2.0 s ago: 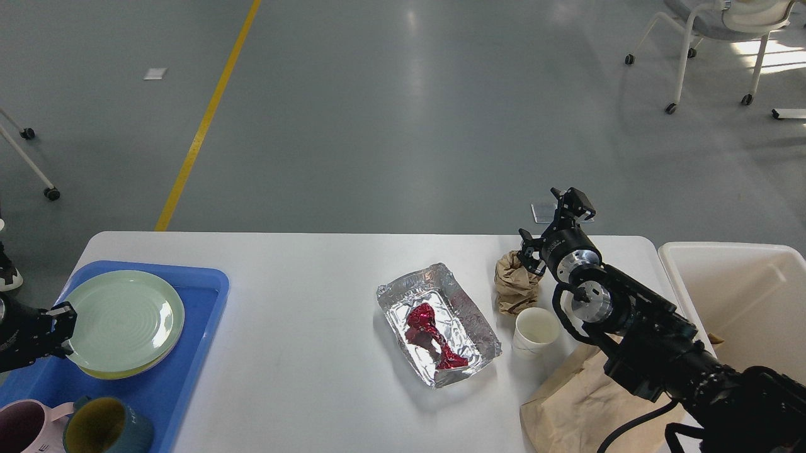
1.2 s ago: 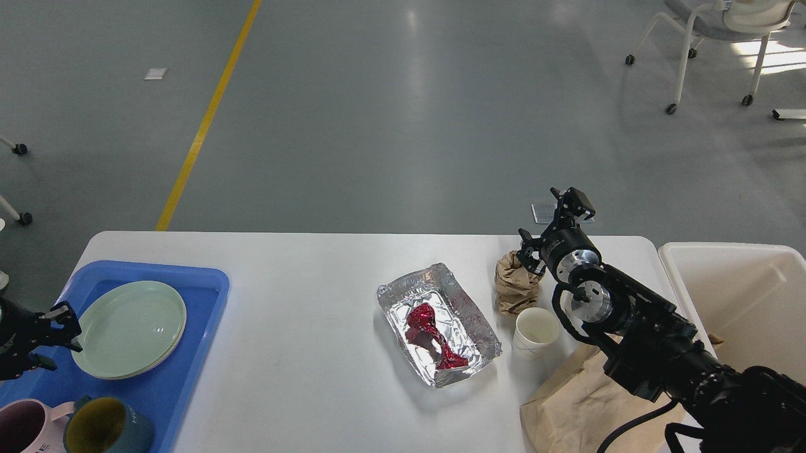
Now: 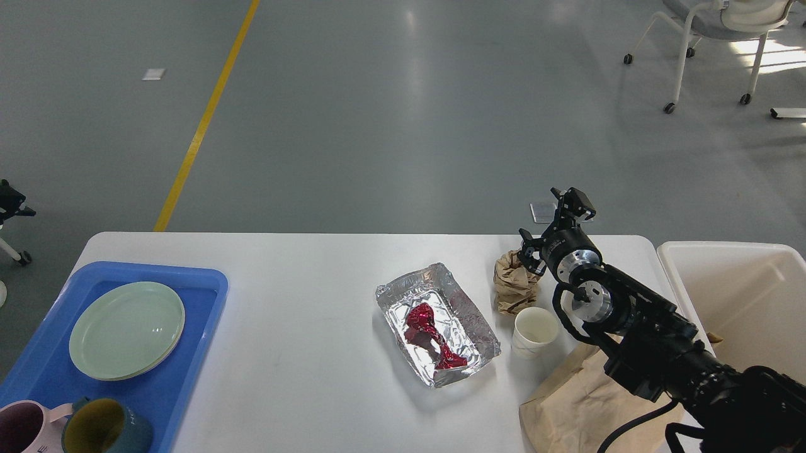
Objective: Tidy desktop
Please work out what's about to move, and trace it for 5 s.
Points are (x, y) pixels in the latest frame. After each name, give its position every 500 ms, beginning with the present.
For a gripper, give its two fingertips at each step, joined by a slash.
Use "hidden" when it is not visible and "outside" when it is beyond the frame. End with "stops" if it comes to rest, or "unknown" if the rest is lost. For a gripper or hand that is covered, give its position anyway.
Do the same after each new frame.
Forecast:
robot's left gripper: (24, 211)/outside (4, 134)/(43, 184) outside/(14, 130) outside/(42, 135) (40, 134)/(99, 162) (108, 161)/(156, 192) (142, 175)/(187, 204) (148, 178)/(194, 207) stops

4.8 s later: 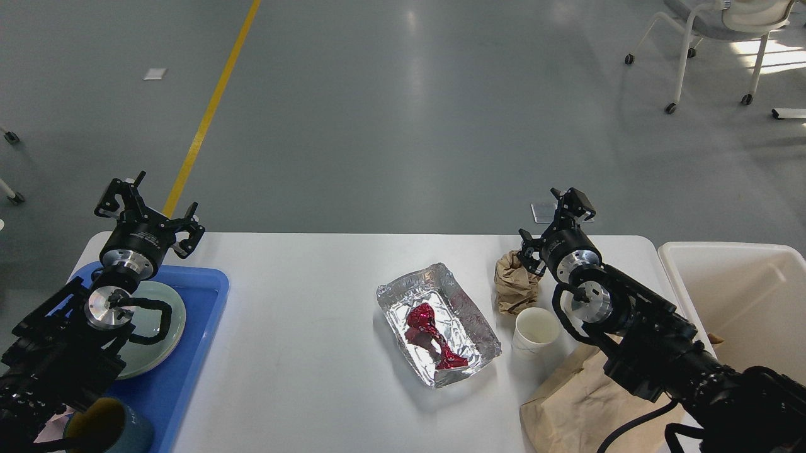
robot's right gripper: (553, 190)/(524, 227) (554, 188)/(525, 225) (566, 190)/(537, 227) (573, 194)/(543, 231) (605, 182)/(574, 220) (602, 112)/(574, 158) (539, 152)/(566, 188) (561, 219)/(614, 215) (546, 212)/(602, 207) (573, 265)/(624, 268) (589, 281)/(639, 288)

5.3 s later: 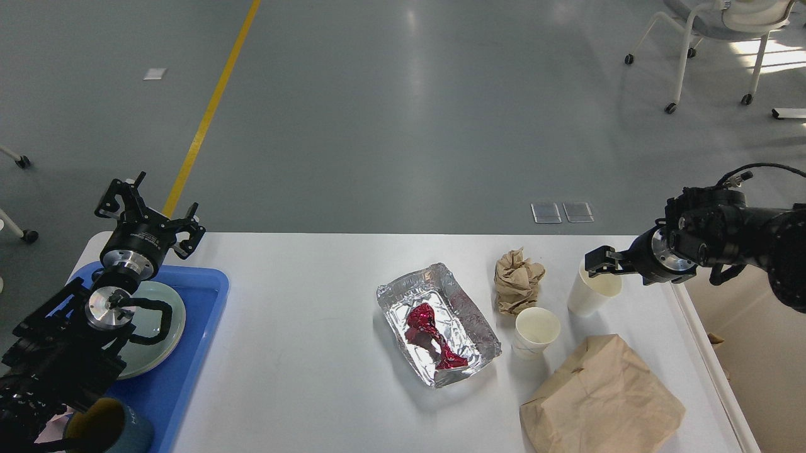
white paper cup: (593, 287) (595, 288) (602, 254) (615, 146) (681, 133) (773, 214) hidden (735, 399) (740, 408) stops
robot's right gripper: (592, 271)/(641, 277) (620, 292)/(622, 292) (631, 268)/(631, 268) (652, 145)/(652, 145) (685, 125)/(685, 125) (805, 256)/outside (772, 300)/outside (629, 186)/(673, 212) (494, 165)/(547, 182) (473, 181)/(536, 196) (491, 230)/(540, 244)

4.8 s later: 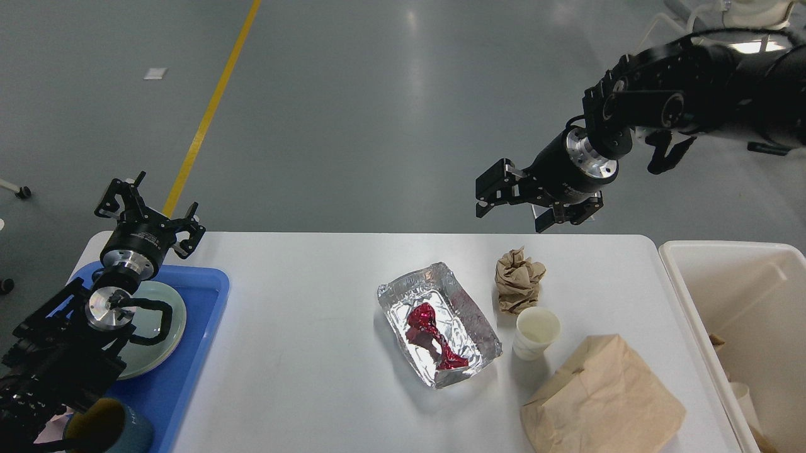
crumpled brown paper ball: (518, 282) (518, 282) (518, 282) (516, 283) (525, 284) (552, 243) (603, 148) (723, 187) (777, 299) hidden hidden
robot's right gripper: (478, 210)/(532, 224) (511, 253)/(556, 267) (516, 261)/(557, 277) (503, 262)/(542, 280) (520, 283)/(520, 283) (549, 239)/(549, 239) (592, 106)/(592, 106) (728, 178)/(728, 178) (771, 281)/outside (753, 287)/(791, 328) (704, 211)/(750, 245)

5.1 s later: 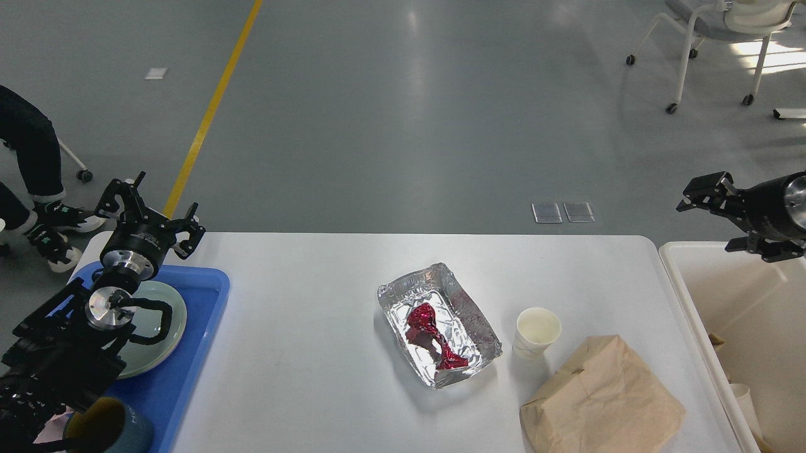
brown paper bag: (602, 401) (602, 401) (602, 401) (602, 402) (610, 404) (638, 387) (674, 284) (705, 226) (748, 288) (767, 350) (750, 366)
robot's right gripper: (675, 206)/(720, 243) (613, 229)/(672, 265) (585, 329)/(640, 358) (573, 356)/(624, 385) (581, 373)/(609, 389) (622, 386)/(622, 386) (682, 248)/(682, 248) (712, 83)/(712, 83) outside outside (773, 190)/outside

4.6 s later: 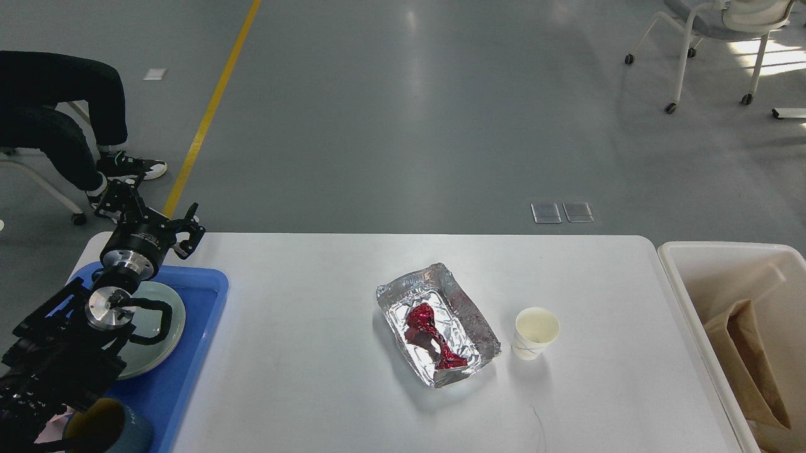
white paper cup: (535, 332) (535, 332) (535, 332) (535, 332) (535, 332) (535, 332) (542, 340) (554, 325) (598, 188) (682, 159) (774, 269)
robot's right gripper: outside (732, 168)/(781, 202) (610, 142)/(672, 169) (576, 249)/(632, 275) (548, 312)/(597, 335) (545, 323)/(591, 346) (563, 352)/(563, 352) (571, 329)/(571, 329) (618, 211)/(618, 211) (683, 127)/(683, 127) (794, 253)/outside

